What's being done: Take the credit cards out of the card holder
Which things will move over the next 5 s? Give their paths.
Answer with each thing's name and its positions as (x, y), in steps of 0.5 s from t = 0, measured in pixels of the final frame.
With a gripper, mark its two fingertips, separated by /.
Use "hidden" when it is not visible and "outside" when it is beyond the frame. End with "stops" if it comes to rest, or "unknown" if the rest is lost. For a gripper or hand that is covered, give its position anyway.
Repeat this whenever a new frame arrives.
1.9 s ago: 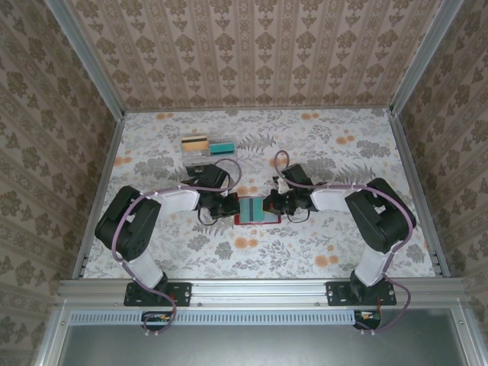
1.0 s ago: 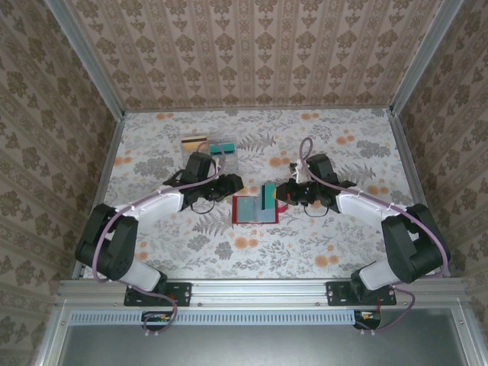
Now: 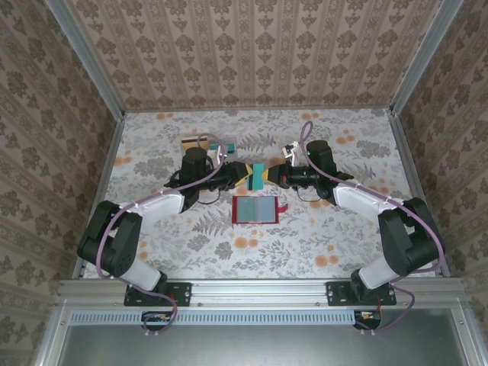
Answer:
teal card with black stripe: (255, 176) (254, 179) (244, 174) (228, 165) hidden hidden hidden hidden hidden hidden hidden
robot's left gripper: (248, 175)/(252, 171) (251, 172)/(251, 172) (243, 167)/(244, 167) (218, 159)/(218, 159) (217, 152)/(217, 152) (225, 146)/(225, 146) (226, 147)/(226, 148) (225, 147)/(225, 147) (224, 146)/(225, 149) (221, 141)/(222, 145) (219, 138)/(221, 144)
robot's right gripper: (263, 176)/(263, 177) (261, 175)/(265, 179) (263, 174)/(277, 182) (269, 171)/(285, 177) (272, 170)/(288, 176) (274, 170)/(290, 177) stops

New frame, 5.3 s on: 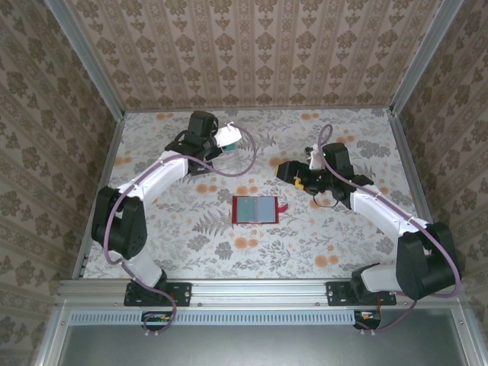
robot's left gripper: (216, 132)/(220, 141) (191, 132)/(213, 142) (168, 161)/(195, 158) (201, 195)/(214, 190) (232, 208)/(240, 205) (236, 212)/(244, 208) (240, 212)/(251, 207) (242, 210)/(259, 204) (236, 208)/(254, 202) (238, 206)/(238, 206) (236, 211)/(237, 211)
robot's right gripper: (275, 173)/(291, 182) (267, 192)/(283, 195) (268, 206)/(276, 206) (272, 213)/(278, 213) (274, 215)/(278, 215) (274, 215)/(278, 215) (274, 215)/(278, 215) (273, 215)/(279, 215) (274, 211)/(282, 211) (262, 201)/(266, 202) (256, 207)/(259, 208)

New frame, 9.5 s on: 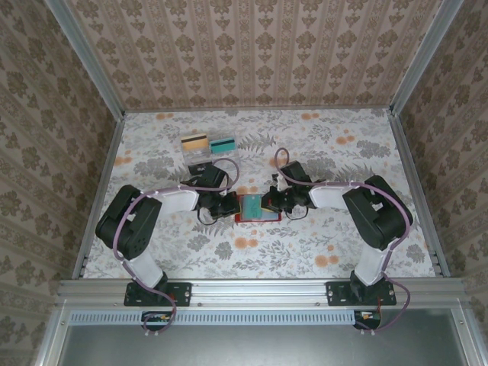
teal card with lettering: (252, 207) (254, 207) (255, 207) (252, 207) (258, 207) (266, 206) (268, 197) (259, 178) (256, 176) (254, 177) (234, 171)
robot's left gripper: (238, 212)/(238, 212) (238, 212)/(238, 212) (239, 212)/(239, 212) (239, 212)/(239, 212) (239, 212)/(239, 212) (238, 212)/(239, 212) (231, 205)/(238, 202) (242, 177)/(247, 171) (247, 175)/(249, 172) (248, 172)/(248, 172) (237, 166)/(237, 166)
robot's right gripper: (261, 207)/(261, 207) (264, 209)/(264, 209) (262, 208)/(266, 210) (258, 207)/(260, 208) (263, 206)/(263, 206) (274, 205)/(274, 205) (277, 200)/(277, 200) (267, 175)/(267, 175) (260, 175)/(260, 175) (258, 175)/(262, 178) (260, 171)/(275, 179)

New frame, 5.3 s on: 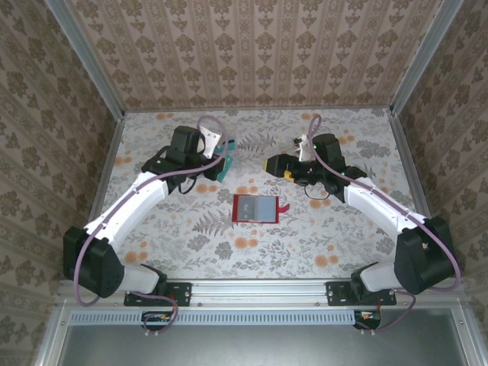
teal card with lettering: (223, 168) hidden hidden hidden hidden hidden (223, 144) stops
robot's left gripper: (223, 162)/(223, 162) (220, 155)/(220, 155) (221, 144)/(221, 144) (226, 142)/(226, 142) (226, 144)/(227, 146) (223, 138)/(224, 142) (221, 131)/(223, 137) (223, 135)/(227, 147) (219, 130)/(223, 142) (218, 117)/(227, 135) (187, 115)/(214, 127)
robot's right gripper: (264, 167)/(281, 174) (272, 162)/(289, 169) (277, 161)/(294, 168) (277, 163)/(295, 170) (276, 161)/(293, 169) (275, 161)/(292, 170) (275, 161)/(292, 170) (275, 161)/(291, 170) (275, 161)/(291, 170) (272, 165)/(289, 173) (260, 185)/(282, 187)

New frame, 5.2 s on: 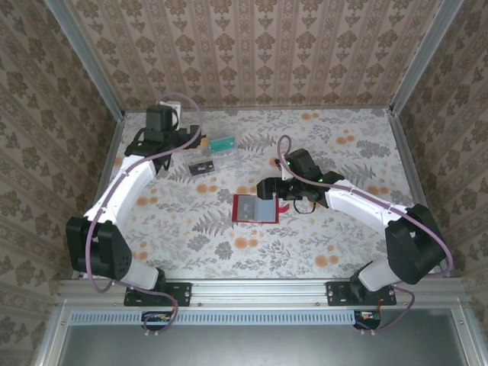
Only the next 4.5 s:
robot's left gripper: (167, 130)/(195, 131) (189, 176)/(205, 172) (221, 200)/(230, 197) (233, 207)/(240, 205) (238, 208)/(245, 205) (246, 202)/(256, 197) (260, 200)/(268, 196) (252, 198)/(257, 195) (238, 209)/(238, 209) (238, 211)/(238, 211)
robot's right gripper: (259, 192)/(278, 192) (268, 209)/(273, 209) (275, 213)/(277, 213) (274, 212)/(276, 212) (274, 212)/(276, 212) (274, 212)/(276, 212) (278, 208)/(281, 208) (271, 204)/(275, 204) (256, 208)/(258, 208) (254, 209)/(257, 210)

